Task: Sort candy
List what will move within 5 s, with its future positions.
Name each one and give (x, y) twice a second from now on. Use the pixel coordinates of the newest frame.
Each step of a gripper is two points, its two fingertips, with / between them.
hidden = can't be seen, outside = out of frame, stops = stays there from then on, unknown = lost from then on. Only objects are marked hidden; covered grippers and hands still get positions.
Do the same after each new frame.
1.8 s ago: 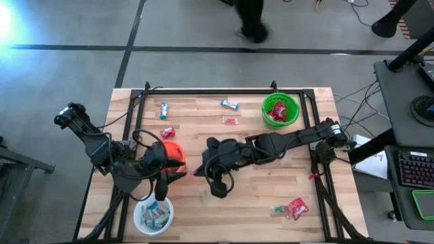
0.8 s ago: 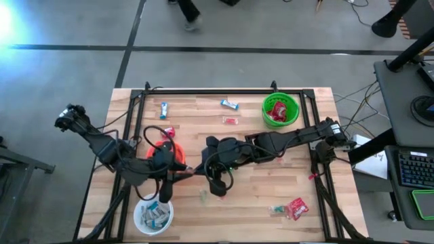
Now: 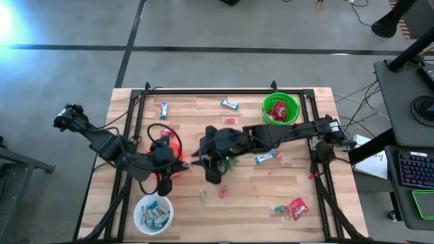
pink candy in clear wrapper: (186, 165) (174, 154) (172, 158) (170, 161) stops
robot's left gripper: (188, 168)/(188, 168) (174, 152)/(174, 152) (157, 153)/(157, 153) (158, 160)/(158, 161) (159, 153)/(162, 157) (163, 132)/(167, 135) (154, 112)/(158, 117) (145, 109)/(150, 112) (137, 101)/(143, 102) (148, 94)/(153, 97) (148, 94)/(154, 96)
robot's right gripper: (192, 161)/(192, 156) (205, 140)/(207, 131) (218, 117)/(221, 109) (222, 106)/(224, 98) (225, 103)/(226, 95) (241, 89)/(242, 81) (244, 68)/(247, 61) (218, 60)/(221, 54) (213, 65)/(217, 60) (217, 71)/(221, 65) (223, 87)/(228, 81)

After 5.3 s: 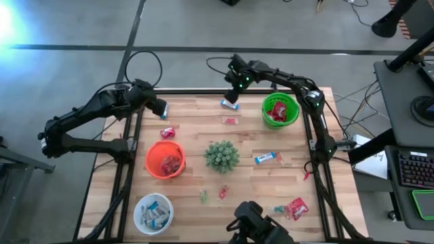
blue and white candy bar: (229, 104) (229, 104) (229, 104) (231, 103) (229, 98) (217, 91) (206, 90) (197, 97) (195, 99) stops
robot's left gripper: (149, 94)/(154, 96) (150, 92)/(155, 95) (150, 92)/(155, 95) (150, 92)/(155, 95) (153, 94)/(158, 96) (164, 94)/(169, 97) (178, 93)/(182, 95) (187, 94)/(191, 96) (193, 97)/(195, 99) (196, 99)/(196, 100) (196, 100)/(196, 100)
robot's right gripper: (227, 97)/(232, 92) (228, 103)/(233, 98) (229, 107)/(234, 102) (232, 106)/(236, 102) (235, 103)/(235, 103) (226, 95)/(226, 94) (209, 94)/(209, 94) (200, 101)/(200, 101) (199, 104)/(199, 104) stops

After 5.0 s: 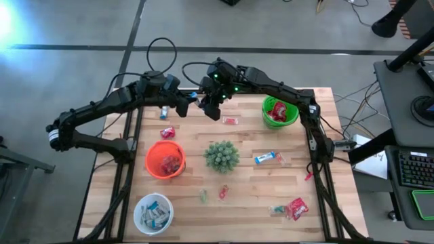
blue and white candy bar: (197, 101) (193, 116) (174, 143) (154, 175) (145, 194) (152, 203) (153, 206) (154, 208) stops
robot's left gripper: (196, 100)/(196, 100) (192, 111)/(192, 111) (175, 136)/(175, 136) (153, 171)/(153, 171) (147, 189)/(147, 189) (153, 200)/(153, 200) (154, 202)/(152, 205) (158, 193)/(156, 200) (160, 156)/(160, 164) (154, 139)/(155, 147) (152, 136)/(152, 144)
robot's right gripper: (200, 105)/(200, 103) (207, 108)/(208, 100) (216, 109)/(219, 102) (231, 118)/(235, 113) (231, 121)/(236, 116) (230, 125)/(235, 119) (233, 122)/(238, 116) (238, 115)/(244, 109) (250, 114)/(257, 109) (268, 146)/(275, 140) (282, 172)/(291, 168)

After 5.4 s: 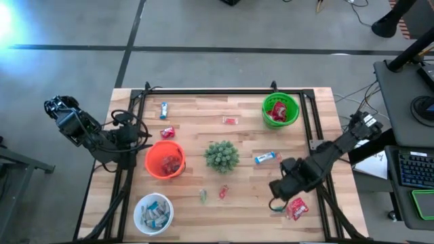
pink candy in clear wrapper: (288, 212) hidden hidden hidden hidden hidden hidden hidden hidden hidden (223, 148)
robot's left gripper: (152, 137)/(153, 144) (152, 137)/(153, 144) (152, 137)/(153, 145) (153, 137)/(154, 145) (153, 137)/(154, 145) (153, 138)/(154, 145) (153, 138)/(154, 145) (153, 138)/(154, 145) (153, 133)/(155, 141) (153, 133)/(155, 141) (155, 122)/(158, 129)
robot's right gripper: (286, 189)/(295, 186) (284, 206)/(293, 204) (287, 208)/(296, 207) (287, 208)/(295, 206) (286, 209)/(295, 208) (286, 210)/(294, 208) (290, 207)/(291, 207) (289, 212)/(289, 212) (268, 198)/(268, 198) (247, 176)/(247, 176) (228, 149)/(228, 149)

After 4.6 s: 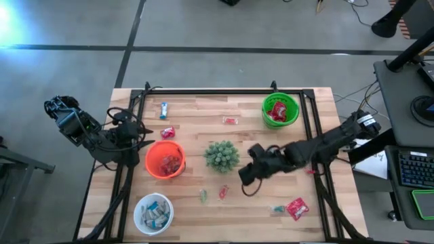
pink candy in clear wrapper: hidden (223, 148) (214, 134) (210, 127) (211, 126) (212, 127) (213, 127) stops
robot's left gripper: (153, 133)/(155, 140) (156, 121)/(159, 127) (164, 123)/(168, 127) (188, 127)/(192, 130) (205, 127)/(208, 131) (210, 126)/(213, 130) (210, 127)/(212, 131) (208, 127)/(211, 131) (210, 126)/(213, 130) (212, 126)/(214, 130) (217, 131)/(217, 131)
robot's right gripper: (243, 171)/(243, 171) (223, 144)/(223, 144) (214, 128)/(214, 128) (210, 120)/(210, 120) (211, 120)/(211, 120) (212, 123)/(212, 123) (213, 124)/(213, 124) stops

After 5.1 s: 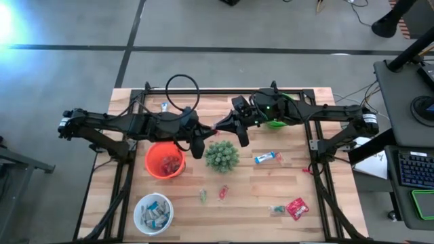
pink candy in clear wrapper: (215, 130) (212, 135) (189, 142) (178, 149) (170, 156) (170, 160) stops
robot's left gripper: (217, 131)/(217, 131) (212, 136)/(212, 136) (188, 146)/(188, 146) (165, 153)/(165, 153) (160, 158)/(160, 158) (160, 154)/(159, 159) (154, 141)/(154, 146) (152, 122)/(153, 128) (148, 103)/(153, 106) (157, 99)/(162, 101) (150, 90)/(156, 92)
robot's right gripper: (214, 126)/(214, 126) (214, 128)/(214, 124) (219, 133)/(219, 127) (228, 135)/(230, 130) (240, 140)/(243, 136) (251, 146)/(254, 141) (259, 152)/(262, 147) (246, 137)/(250, 132) (241, 97)/(246, 93) (256, 75)/(260, 71) (253, 79)/(257, 75)

